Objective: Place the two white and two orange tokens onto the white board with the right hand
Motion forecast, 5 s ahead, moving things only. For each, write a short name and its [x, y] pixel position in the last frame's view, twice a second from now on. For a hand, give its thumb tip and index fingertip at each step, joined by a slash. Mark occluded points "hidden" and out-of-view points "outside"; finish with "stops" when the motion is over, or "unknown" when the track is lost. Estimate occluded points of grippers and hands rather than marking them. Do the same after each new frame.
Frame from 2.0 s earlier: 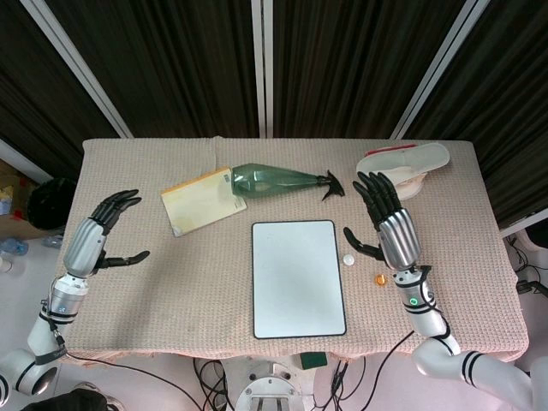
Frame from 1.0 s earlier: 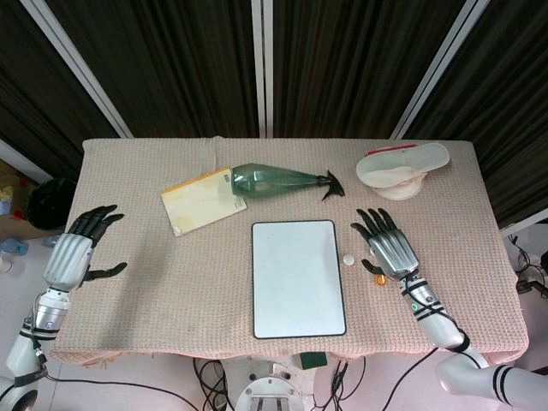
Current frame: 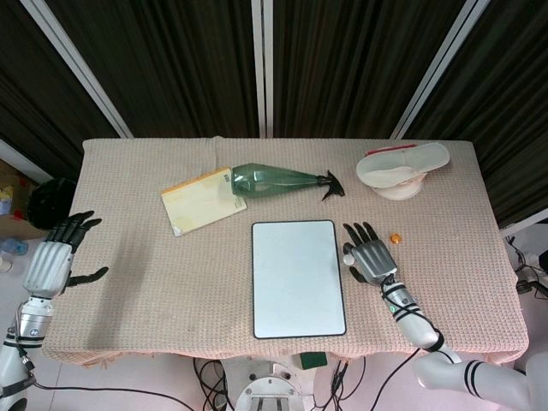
white round token: [348, 259] [338, 260] [301, 261] [290, 262] stops
white round token: hidden hidden [375, 251] [375, 251] hidden [375, 251] [375, 251] [376, 251] [359, 250] [310, 261] [304, 262]
left robot hand: [108, 268]/[101, 220] [107, 269]/[100, 220] [103, 268]/[95, 220] [100, 269]/[92, 220] [102, 270]/[94, 221] [103, 270]/[95, 222] [104, 271]/[96, 223] [104, 271]/[96, 223] [103, 270]/[95, 222] [98, 270]/[90, 222] [95, 270]/[86, 223]
right robot hand: [350, 267]/[346, 252] [340, 267]/[335, 253] [304, 268]/[293, 248] [319, 265]/[301, 234] [360, 259]/[348, 230] [378, 261]/[372, 241] [375, 258]/[372, 243] [376, 258]/[372, 244] [359, 258]/[355, 243] [312, 268]/[303, 253] [306, 269]/[296, 254]

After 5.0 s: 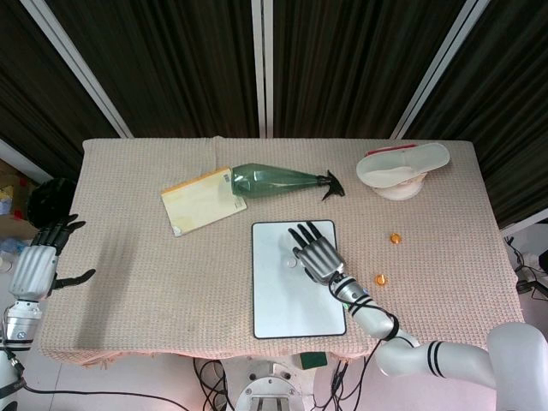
orange round token: [380, 279] [380, 279] [380, 279] [380, 279] [380, 279] [380, 279] hidden [380, 279] [381, 280] [380, 281] [340, 278]
right robot hand: [306, 269]/[296, 254] [303, 267]/[293, 253] [302, 267]/[292, 253] [303, 267]/[292, 253] [303, 268]/[290, 252] [302, 270]/[289, 251] [345, 262]/[327, 226] [390, 291]/[378, 264] [386, 290]/[378, 270] [383, 289]/[378, 272] [343, 285]/[335, 269]

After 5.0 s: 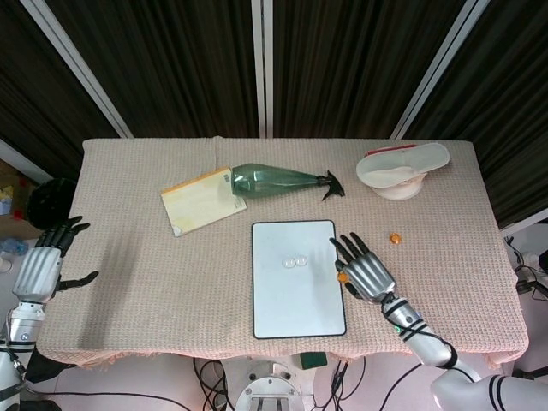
orange round token: [342, 277] [298, 284] [291, 284] stops
orange round token: [395, 238] [395, 238] [395, 238] [395, 238] [395, 238] [395, 238] [395, 239] [389, 240] [357, 254] [321, 281] [310, 284]
right robot hand: [346, 284]/[338, 269] [303, 290]/[290, 275] [298, 291]/[275, 266] [341, 262]/[326, 232] [387, 253]/[379, 226] [391, 248]/[388, 228] [394, 246]/[391, 230] [388, 247]/[387, 232] [357, 261]/[353, 246] [324, 288]/[314, 274] [312, 290]/[302, 276]

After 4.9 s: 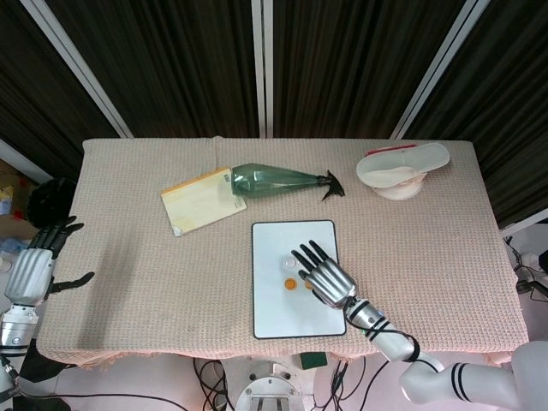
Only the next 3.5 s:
right robot hand: [313, 290]/[302, 277] [310, 290]/[299, 276] [307, 290]/[295, 276] [305, 290]/[292, 276] [306, 290]/[293, 276] [305, 290]/[293, 276] [306, 292]/[287, 273] [319, 288]/[296, 259]

